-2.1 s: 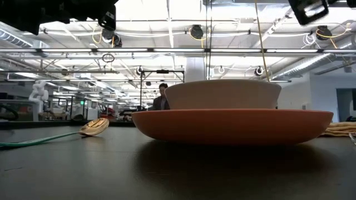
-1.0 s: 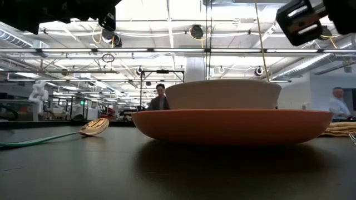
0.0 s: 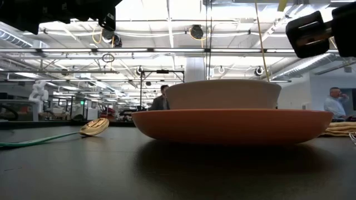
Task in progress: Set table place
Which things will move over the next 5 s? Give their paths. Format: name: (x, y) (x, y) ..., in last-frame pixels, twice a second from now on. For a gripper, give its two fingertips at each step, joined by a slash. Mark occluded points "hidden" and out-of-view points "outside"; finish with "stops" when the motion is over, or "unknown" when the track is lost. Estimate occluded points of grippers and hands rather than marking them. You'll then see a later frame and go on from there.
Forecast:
fork with grey handle: (354, 139) (354, 139) (354, 139) (354, 139) (354, 139) hidden hidden hidden (299, 21) (268, 32) (235, 50)
right gripper: outside outside outside outside outside outside outside outside (286, 18)/(293, 15) (262, 35)/(267, 34) (233, 53)/(237, 55)

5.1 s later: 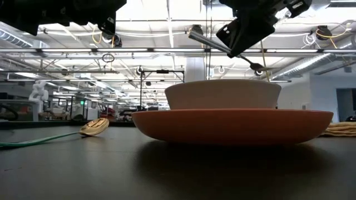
fork with grey handle: (231, 53) (217, 58) (208, 69) hidden hidden (174, 100) hidden hidden hidden hidden hidden
left gripper: (112, 36)/(126, 2) (112, 37)/(126, 4) (112, 37)/(126, 4) (112, 37)/(126, 4) (112, 38)/(126, 5) (112, 38)/(126, 6) (111, 39)/(125, 7) (111, 39)/(125, 7) stops
right gripper: (229, 56)/(232, 57) (214, 60)/(217, 62) (206, 71)/(210, 72) (199, 85)/(203, 86) (188, 93)/(192, 94) (179, 98)/(183, 99) (179, 106)/(183, 107) (181, 112)/(185, 112) (184, 114)/(188, 115) (185, 116)/(189, 116) (186, 117)/(190, 117)

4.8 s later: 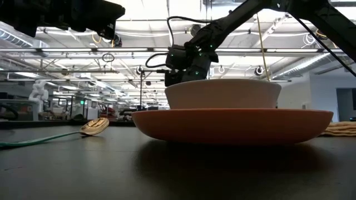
left gripper: (111, 39)/(125, 10) (111, 39)/(125, 10) (111, 39)/(125, 10) (111, 39)/(125, 10) (111, 39)/(125, 10) (111, 39)/(125, 10) (111, 41)/(124, 12) (111, 42)/(124, 15) (110, 43)/(124, 17) (110, 42)/(133, 24) (109, 39)/(138, 17)
right gripper: (184, 116)/(187, 116) (188, 118)/(192, 119) (188, 118)/(192, 119) (187, 119)/(194, 119) (186, 118)/(196, 119) (184, 118)/(197, 119) (189, 97)/(203, 98) (197, 70)/(211, 73) (204, 44)/(219, 47) (235, 44)/(249, 58) (240, 47)/(254, 63)

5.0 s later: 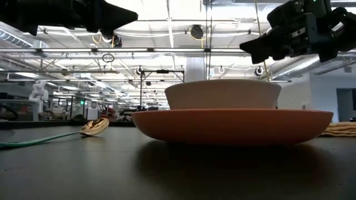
left gripper: (109, 39)/(138, 17) (109, 41)/(137, 17) (108, 41)/(138, 20) (108, 42)/(138, 23) (112, 38)/(140, 25) (114, 39)/(143, 30) (113, 55)/(147, 45) (114, 48)/(149, 40) (116, 55)/(149, 49) (134, 59)/(165, 52) (158, 59)/(183, 51)
right gripper: (240, 47)/(254, 63) (239, 41)/(253, 60) (239, 44)/(253, 61) (240, 48)/(253, 62) (241, 45)/(255, 62) (242, 43)/(257, 62) (241, 47)/(257, 67) (242, 52)/(258, 71) stops

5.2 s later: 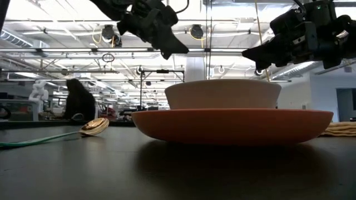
left gripper: (166, 59)/(189, 51) (162, 74)/(184, 71) (160, 79)/(184, 79) (160, 83)/(180, 84) (160, 87)/(177, 89) (166, 91)/(181, 92) (172, 94)/(184, 95) (178, 97)/(188, 97) (178, 99)/(189, 99) (178, 101)/(190, 101) (177, 104)/(191, 104)

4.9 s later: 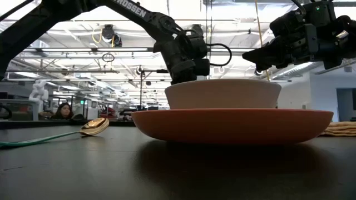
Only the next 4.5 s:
fork with grey handle: hidden hidden hidden hidden hidden hidden hidden (186, 103) hidden (168, 87)
left gripper: (178, 102)/(191, 102) (176, 111)/(189, 111) (176, 117)/(188, 117) (178, 118)/(187, 118) (180, 118)/(185, 118) (181, 113)/(186, 113) (183, 105)/(187, 105) (184, 103)/(189, 103) (189, 96)/(193, 96) (172, 88)/(177, 88)

